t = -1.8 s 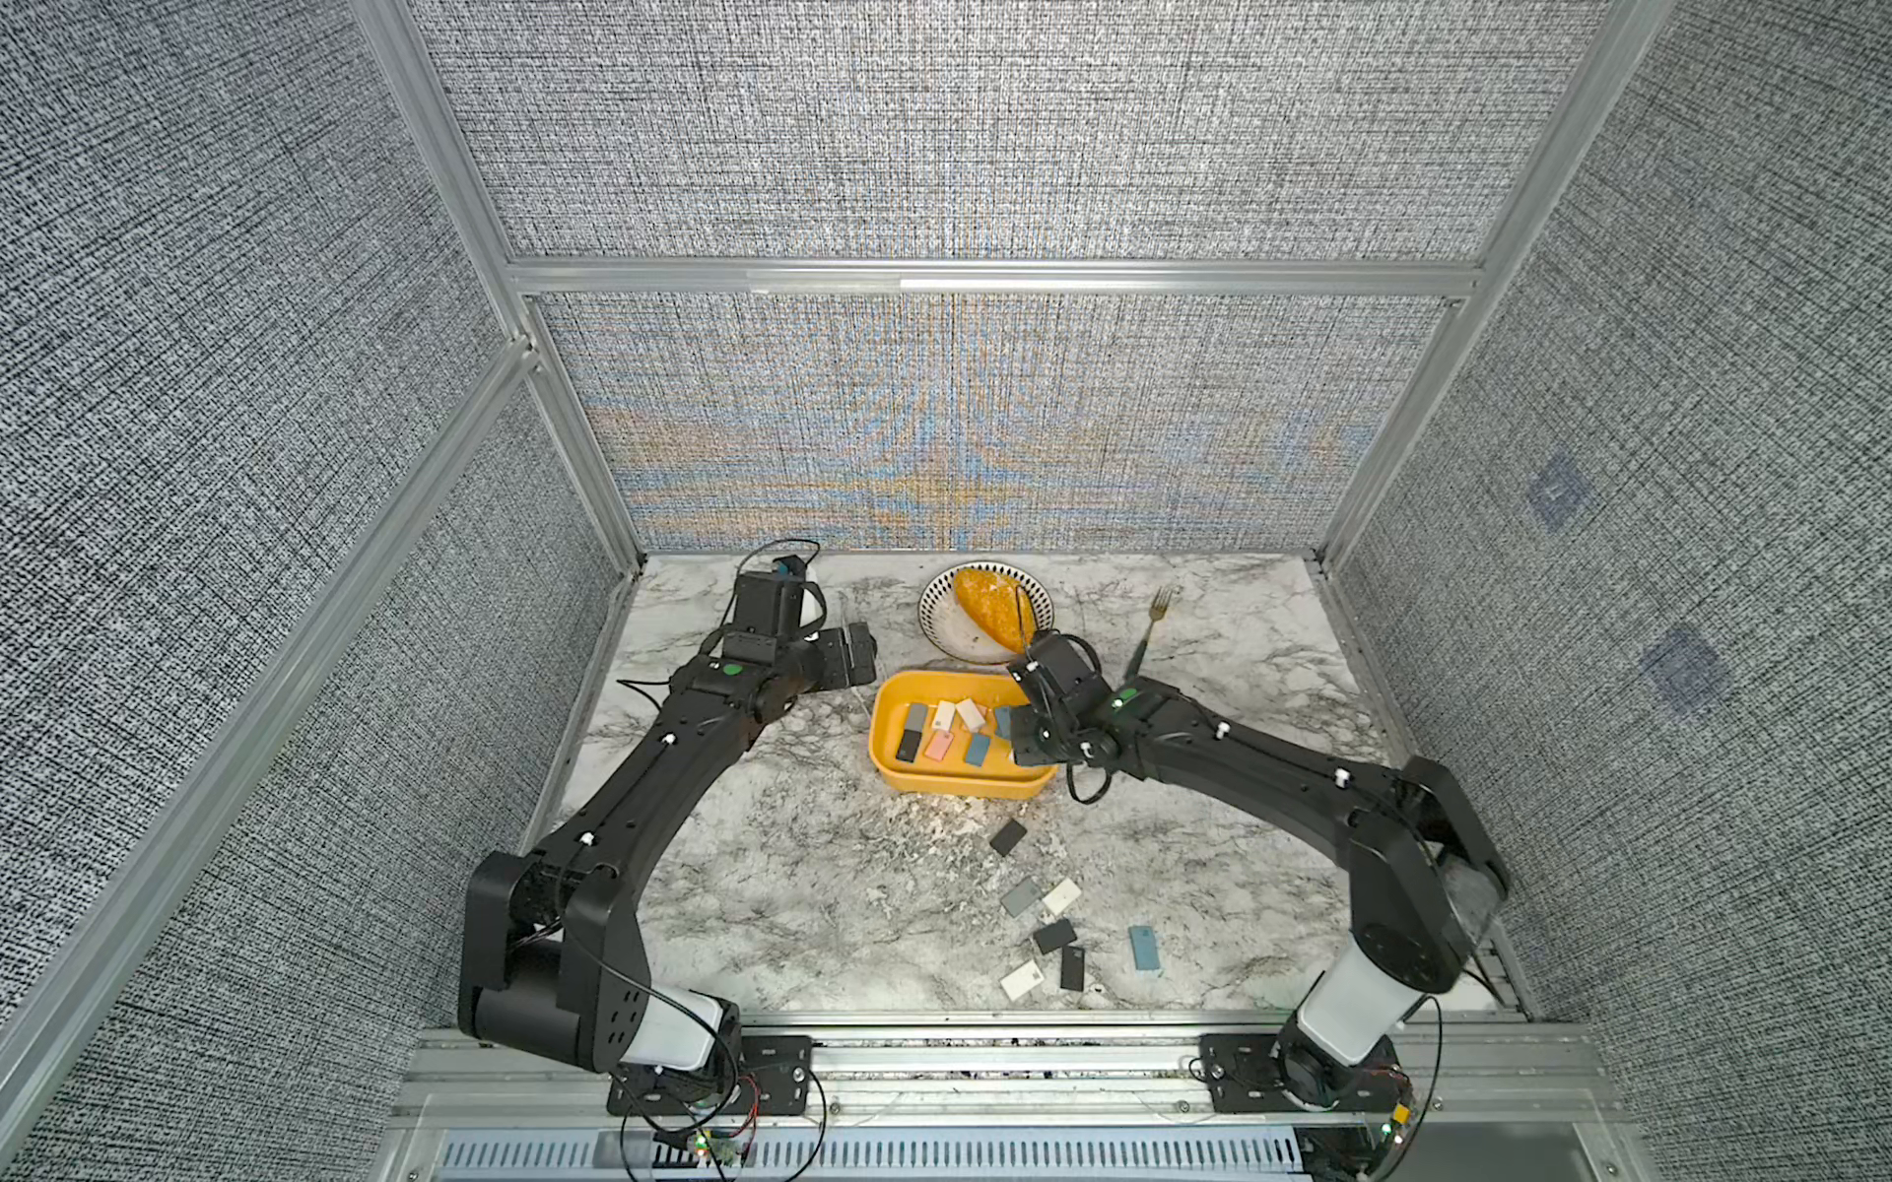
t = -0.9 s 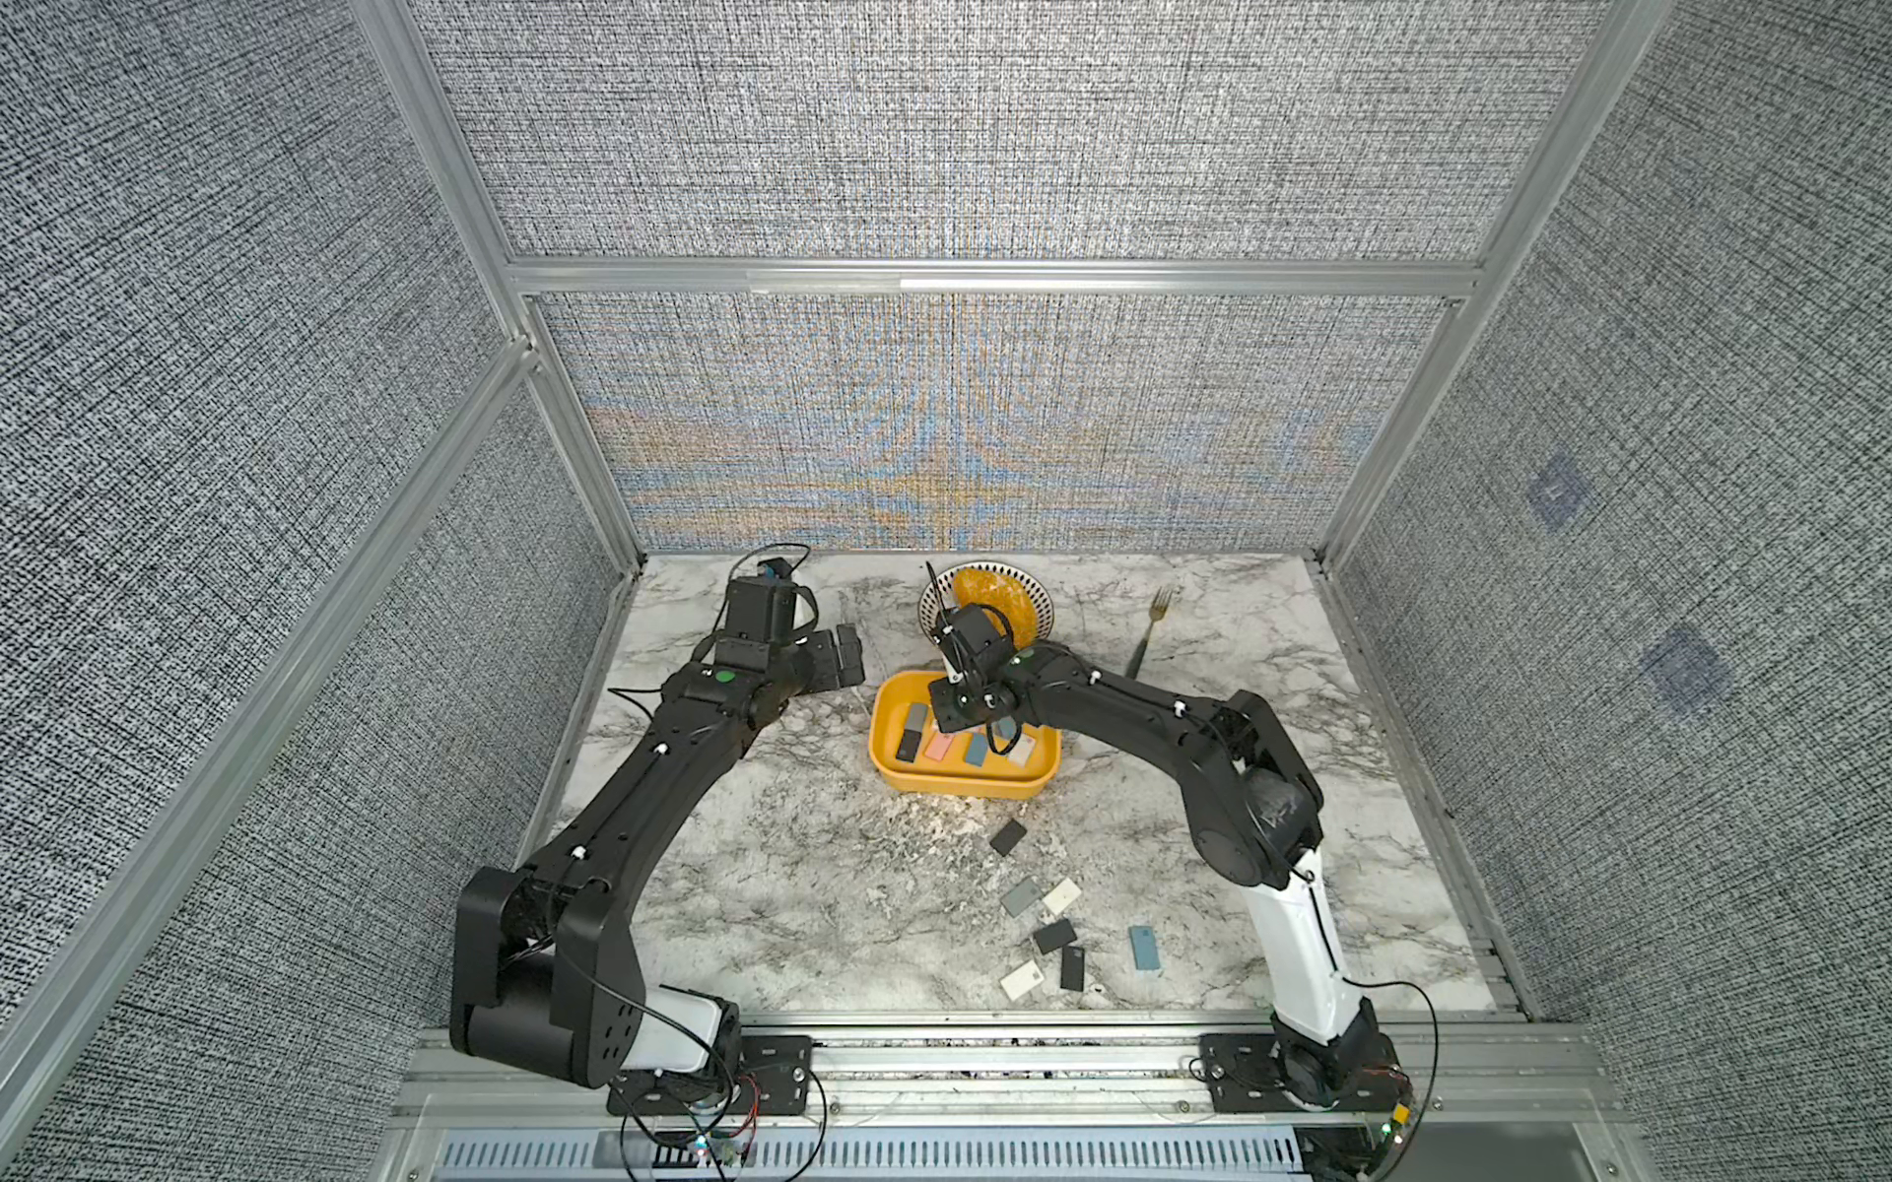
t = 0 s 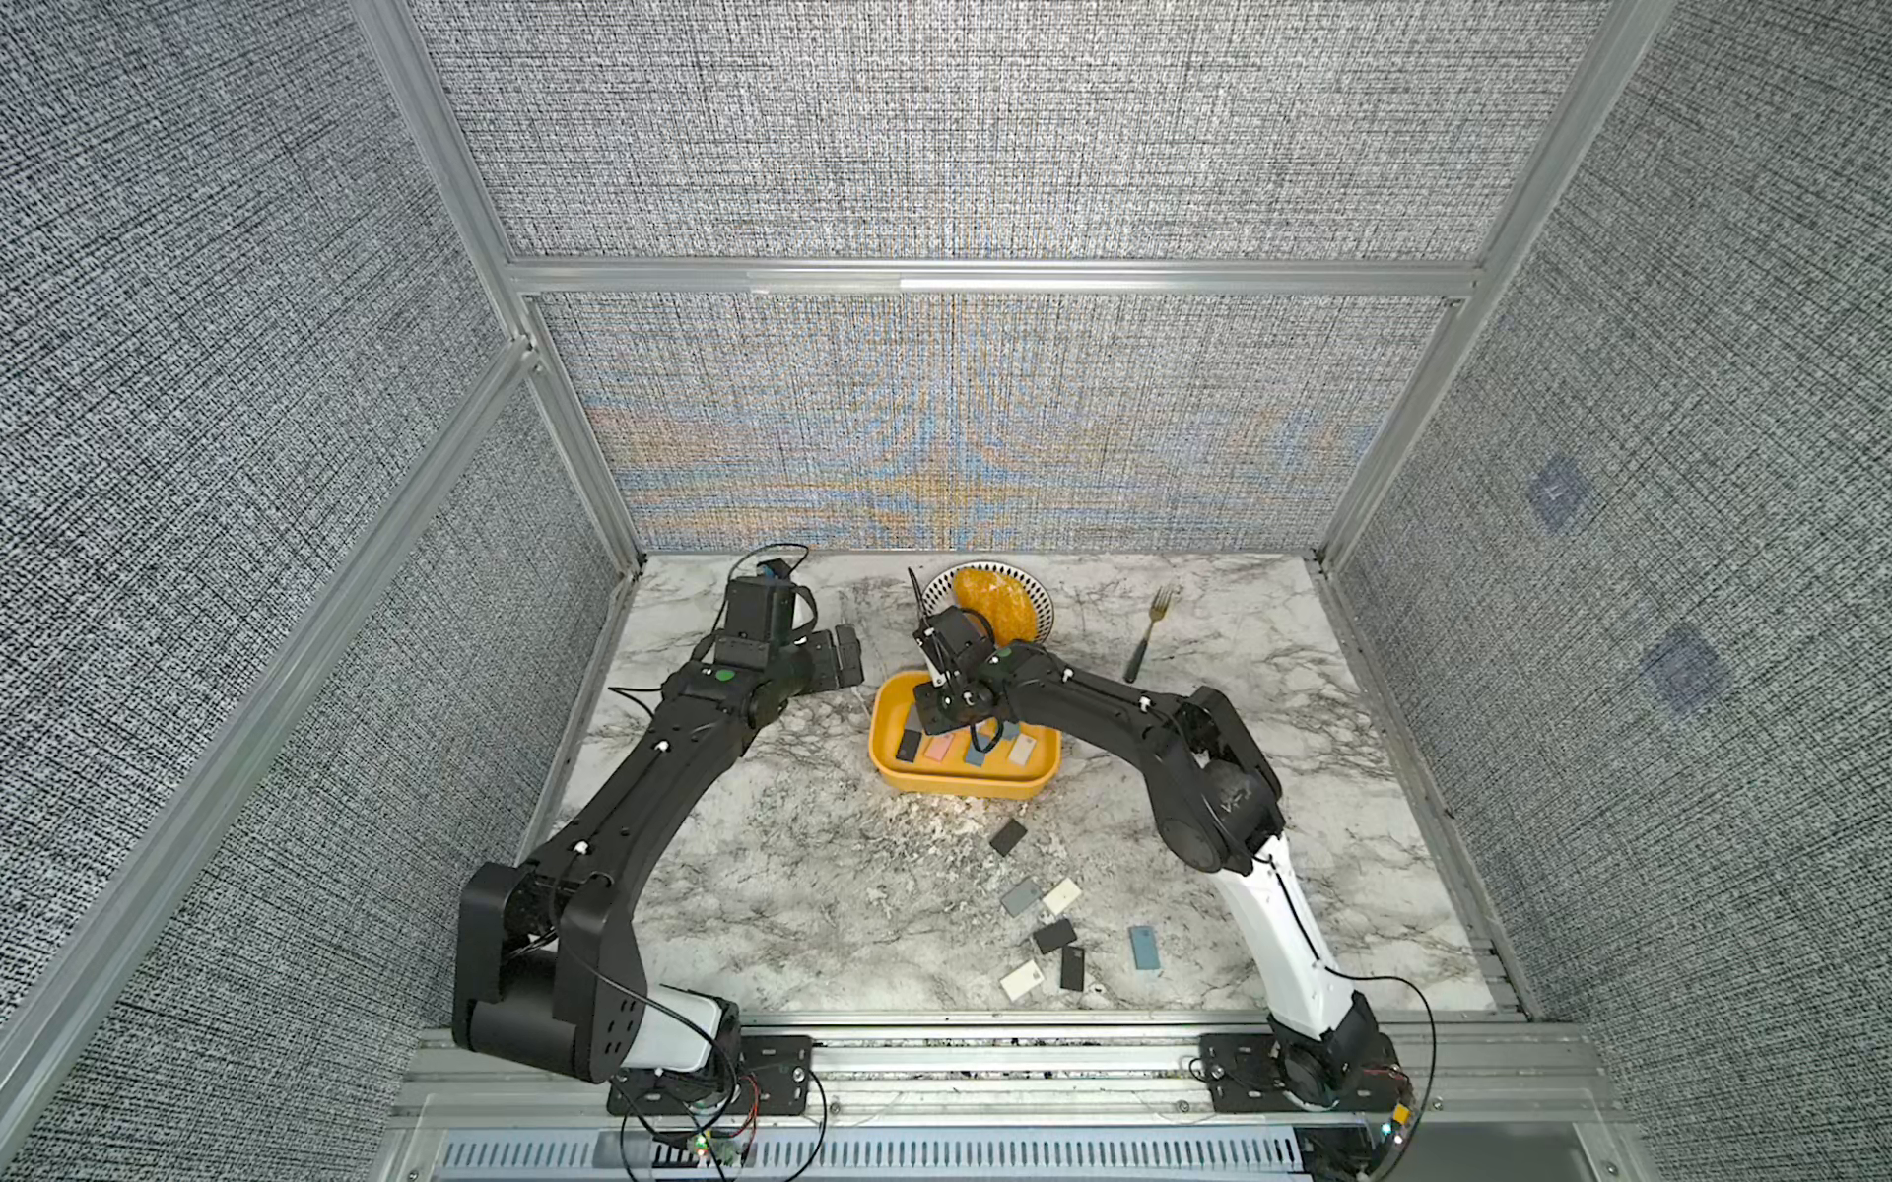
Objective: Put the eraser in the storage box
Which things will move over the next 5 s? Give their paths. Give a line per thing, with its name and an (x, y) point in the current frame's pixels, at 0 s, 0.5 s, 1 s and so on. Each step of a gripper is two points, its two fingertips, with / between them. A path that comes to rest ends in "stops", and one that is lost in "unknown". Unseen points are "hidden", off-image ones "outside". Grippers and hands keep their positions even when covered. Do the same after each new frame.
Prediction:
robot's right gripper: (927, 712)/(942, 707) (910, 705)/(943, 695) (958, 730)/(1006, 718) (1003, 829)/(1054, 823) (987, 849)/(1035, 844) (971, 841)/(1019, 834) (969, 840)/(1010, 830) (977, 837)/(1002, 829) (978, 834)/(992, 830) (968, 811)/(983, 807) (959, 722)/(973, 719)

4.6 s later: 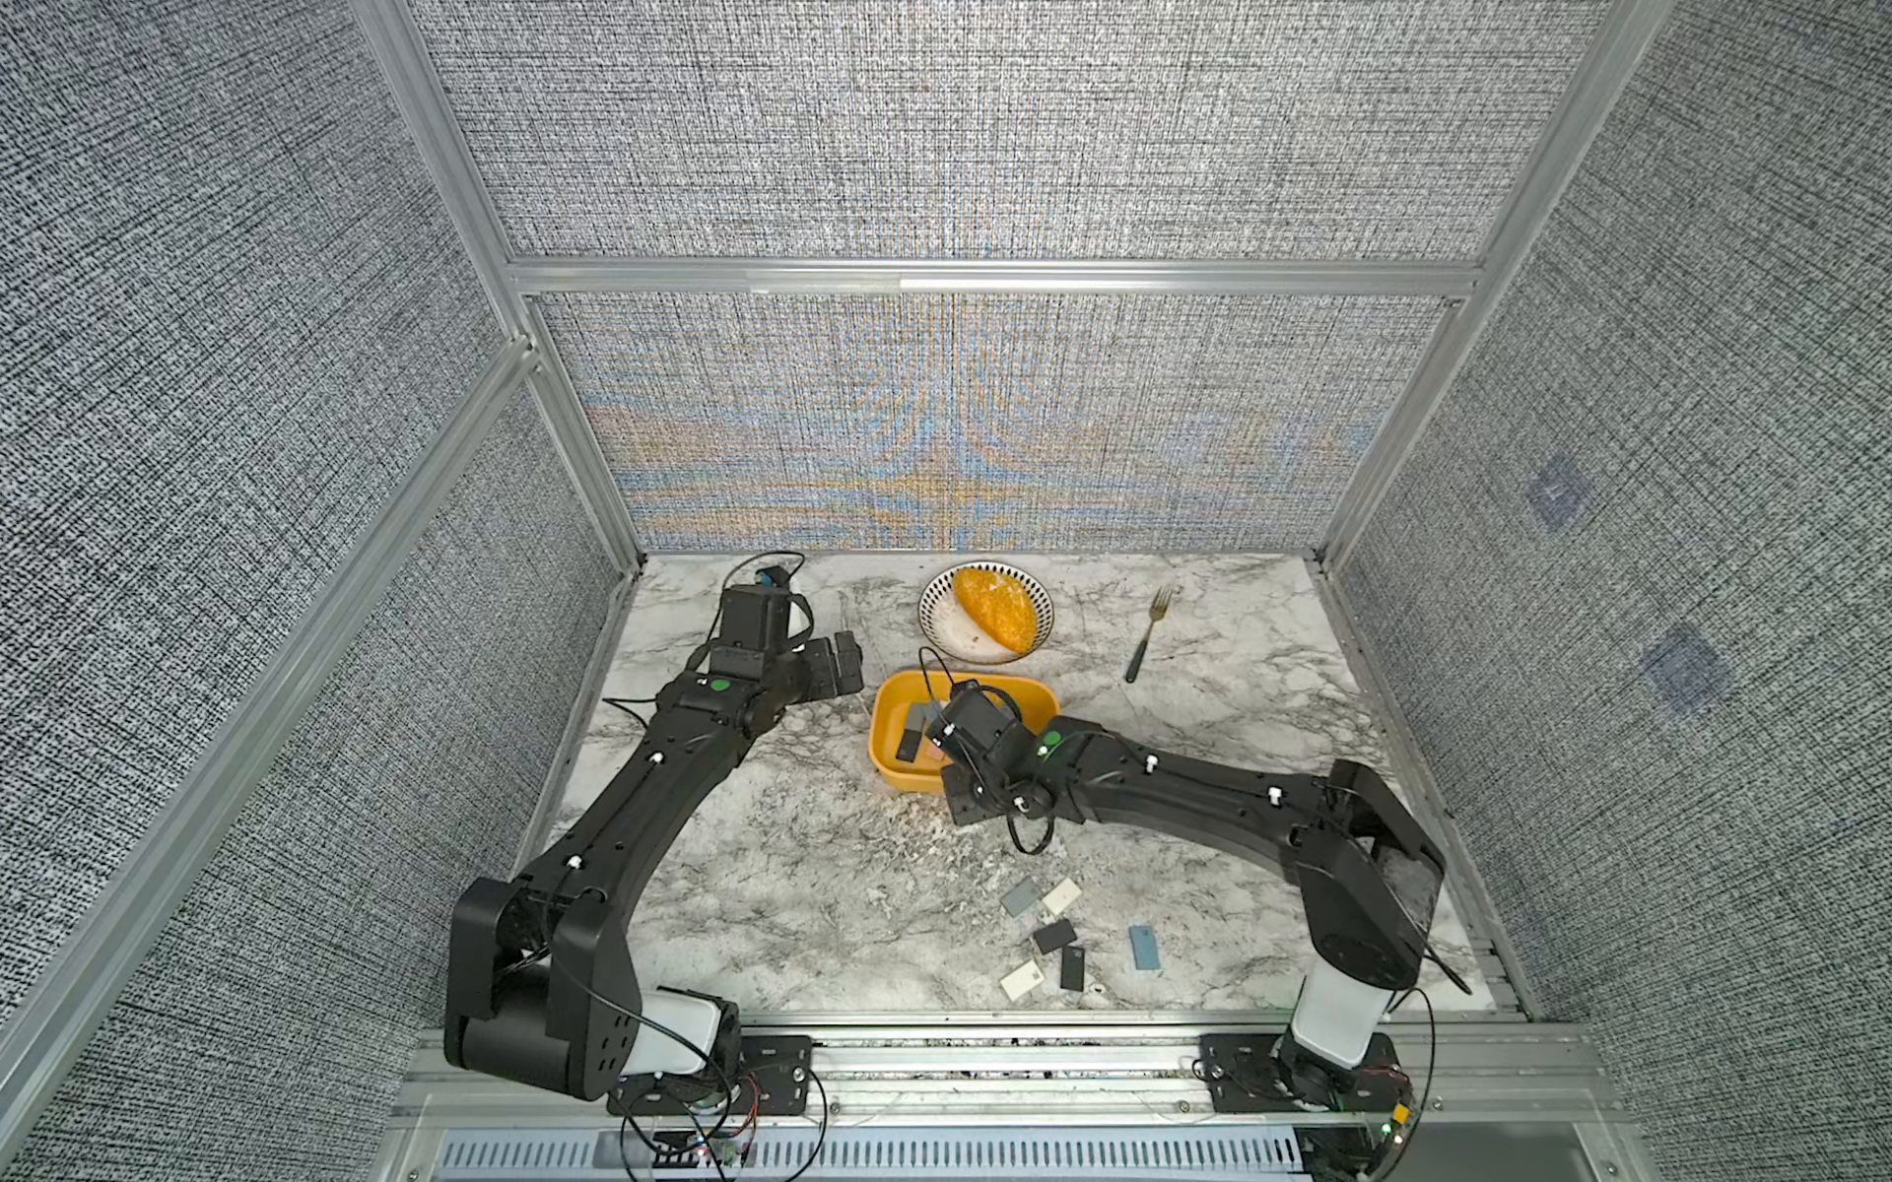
robot's right gripper: (963, 788)/(977, 784) (947, 707)/(960, 703) (927, 700)/(939, 696) (924, 706)/(937, 702) (915, 708)/(943, 698) (931, 708)/(975, 692) (1017, 834)/(1071, 824) (1019, 904)/(1072, 895) (1031, 920)/(1085, 917) (1024, 911)/(1077, 906) (1024, 912)/(1077, 902)

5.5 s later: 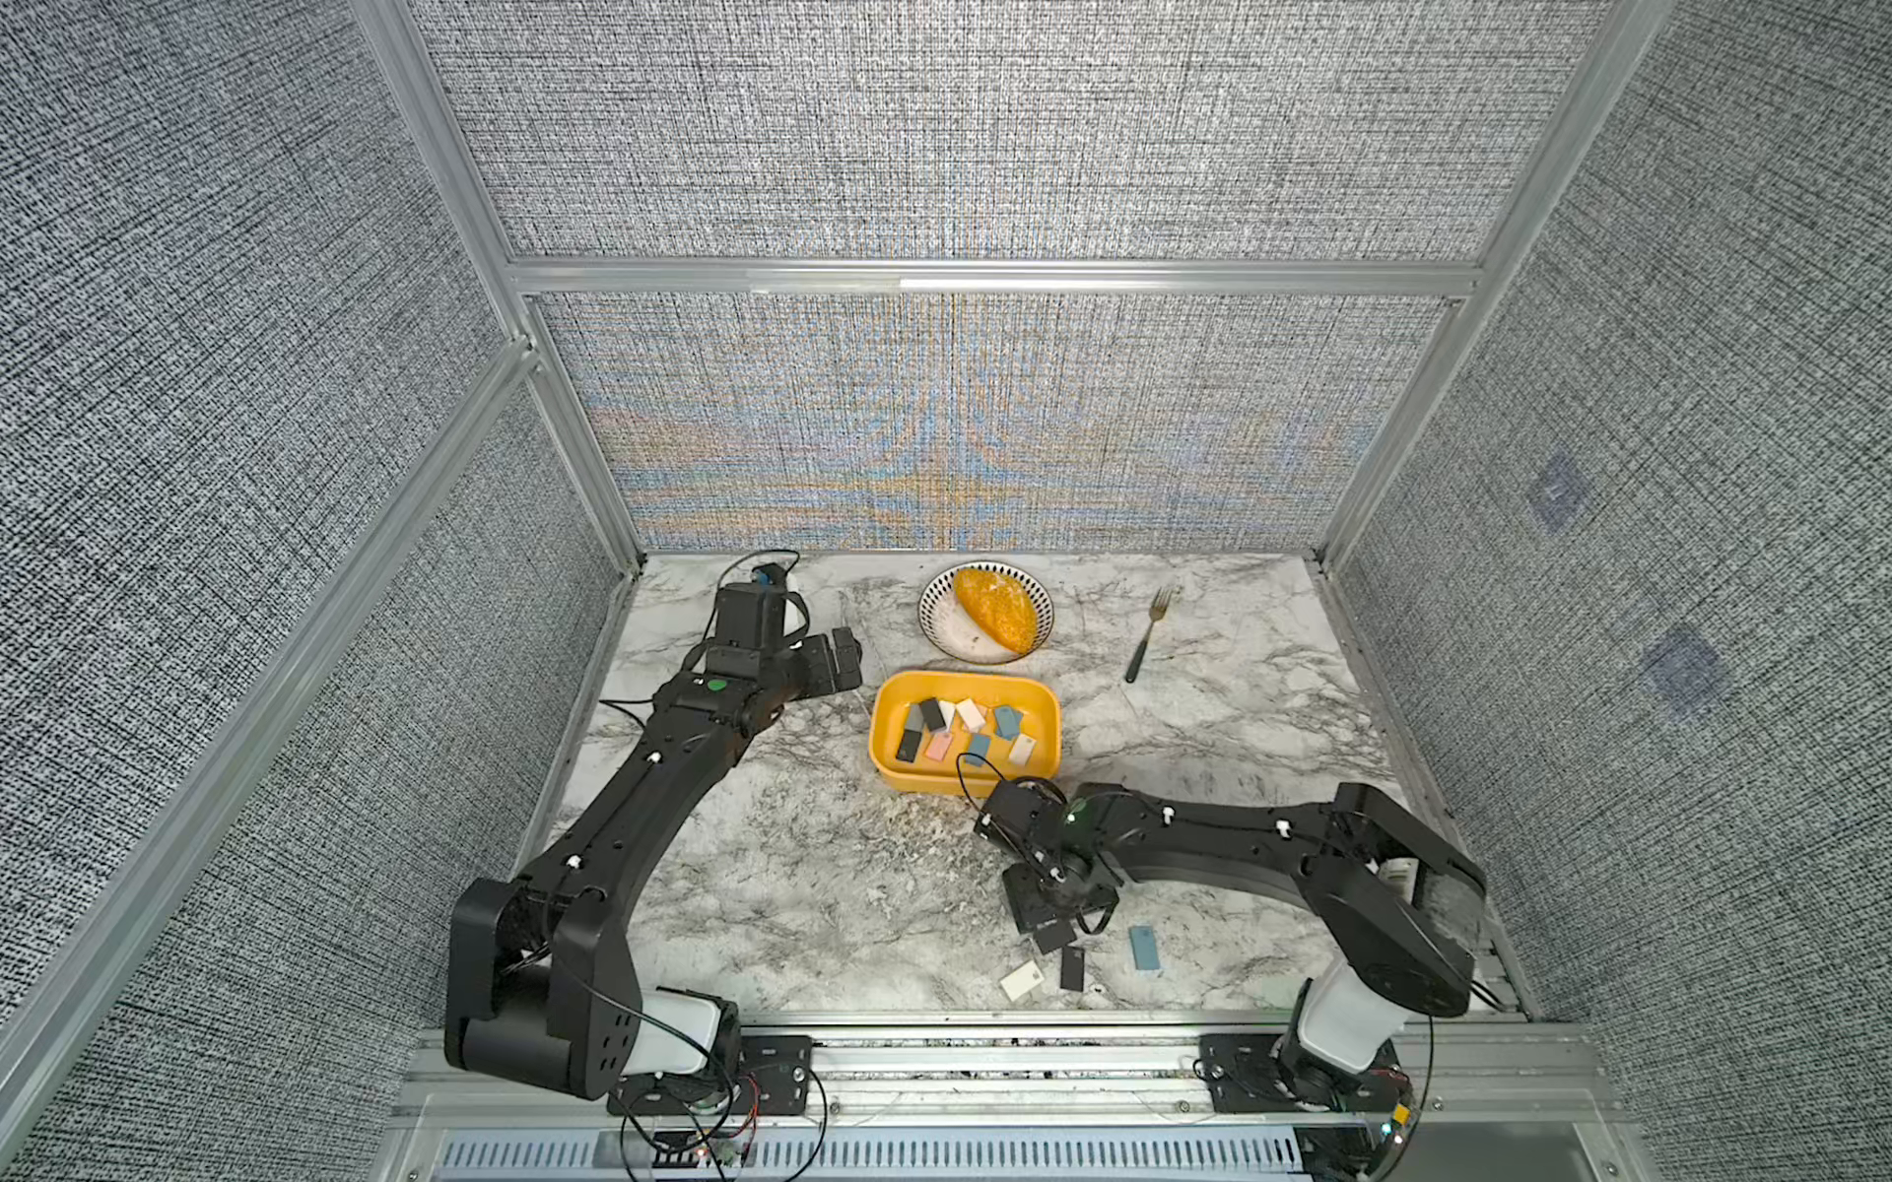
robot's right gripper: (1024, 913)/(1076, 898) (998, 886)/(1049, 872) (1020, 888)/(1071, 874) (1040, 894)/(1079, 882) (1044, 896)/(1067, 889) (1046, 894)/(1059, 890) (1019, 805)/(1033, 801) (997, 709)/(1010, 707) stops

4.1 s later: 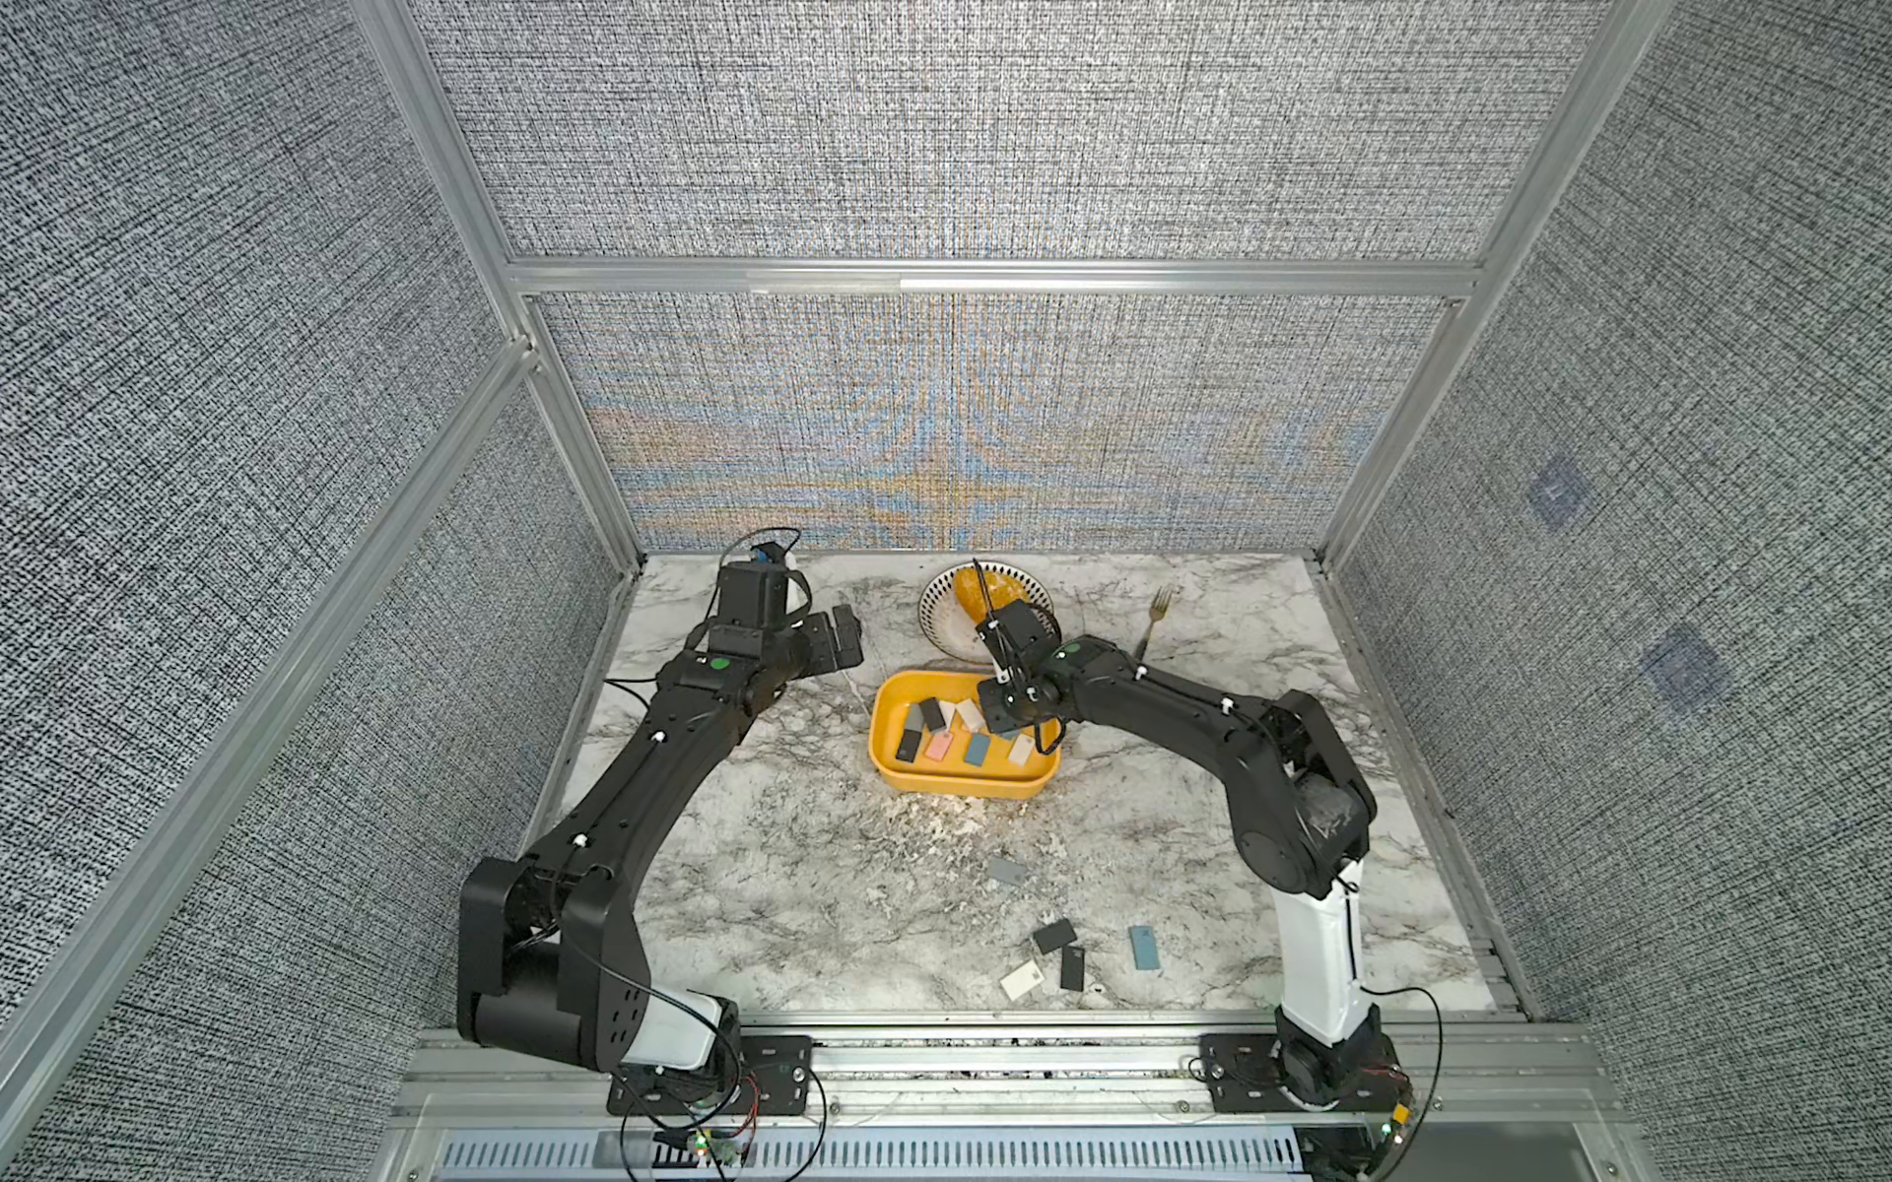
robot's right gripper: (997, 708)/(1009, 705) (999, 713)/(1010, 710) (989, 710)/(1019, 703) (985, 744)/(1028, 723) (991, 863)/(1027, 830) (993, 890)/(1028, 857) (985, 886)/(1017, 858) (997, 872)/(1009, 861) (978, 814)/(990, 804) (955, 715)/(968, 707) (967, 707)/(980, 701)

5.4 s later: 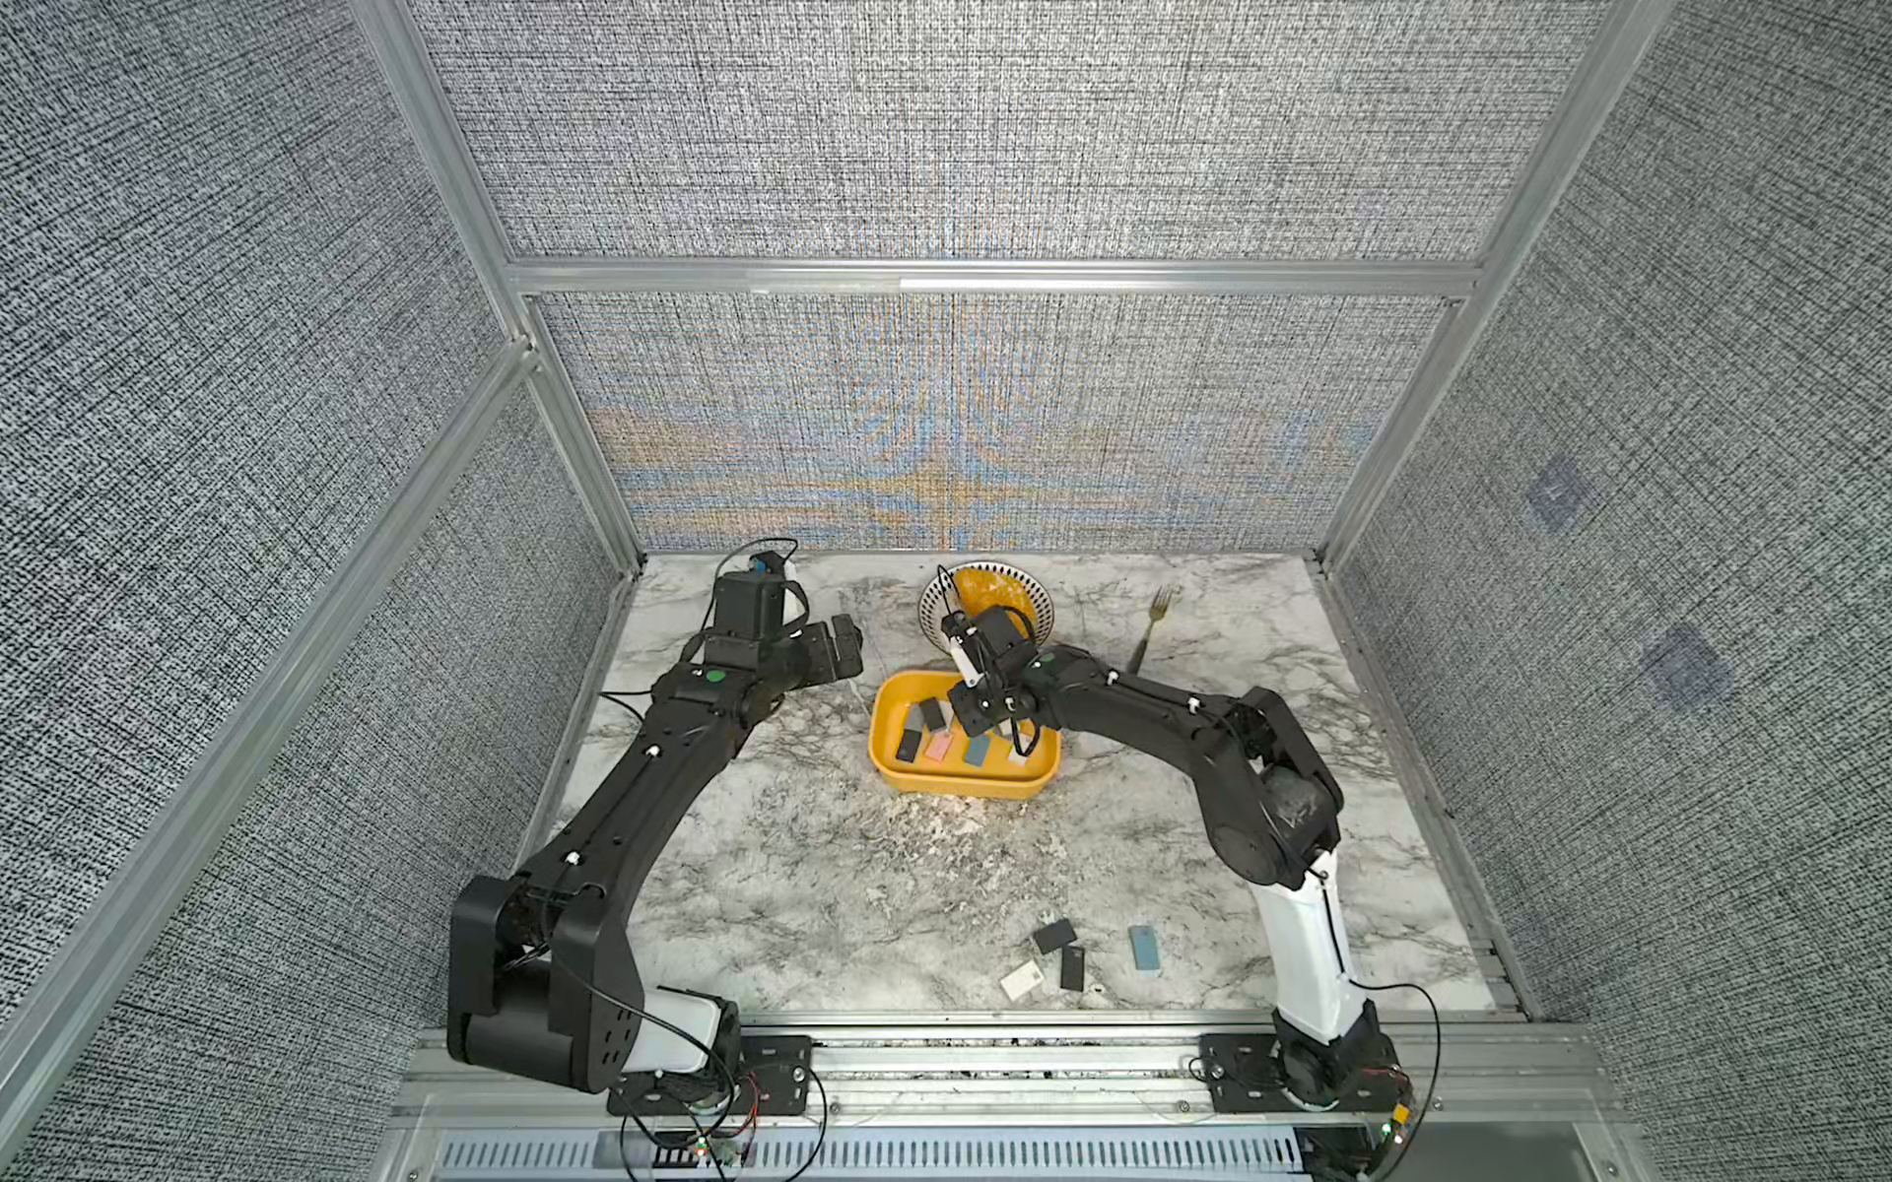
robot's right gripper: (964, 703)/(976, 696) (957, 705)/(971, 697) (946, 689)/(981, 670) (1048, 785)/(1094, 769) (1121, 909)/(1174, 904) (1127, 953)/(1180, 953) (1124, 955)/(1170, 956) (1128, 948)/(1148, 948) (1109, 898)/(1126, 897) (1030, 744)/(1045, 742) (981, 707)/(994, 703)

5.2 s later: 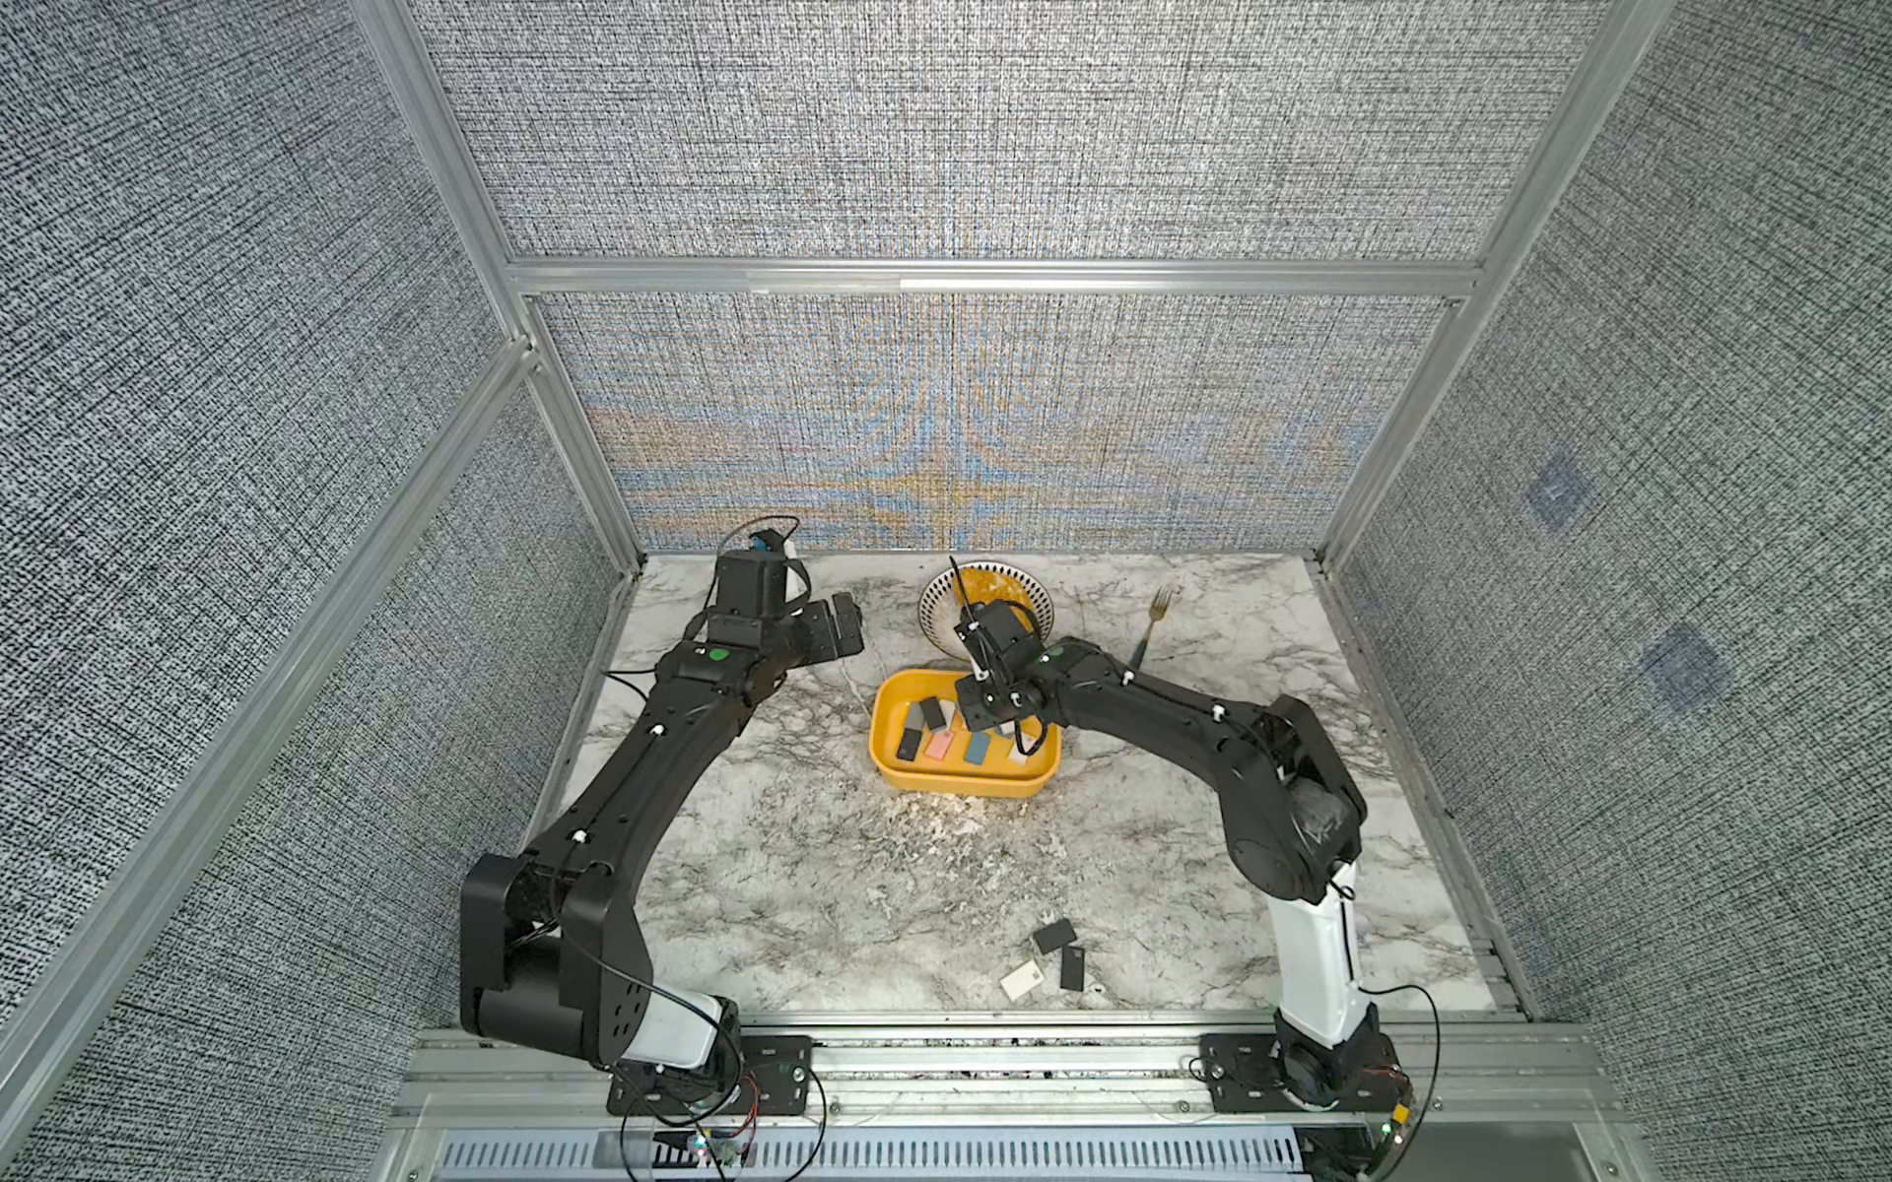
robot's right gripper: (973, 701)/(986, 697) (962, 703)/(975, 699) (962, 701)/(977, 696) (953, 698)/(986, 687) (1009, 793)/(1054, 779) (1041, 919)/(1091, 908) (1045, 957)/(1096, 951) (1051, 969)/(1102, 964) (1057, 969)/(1092, 965) (1076, 962)/(1093, 960) (1090, 895)/(1107, 895)

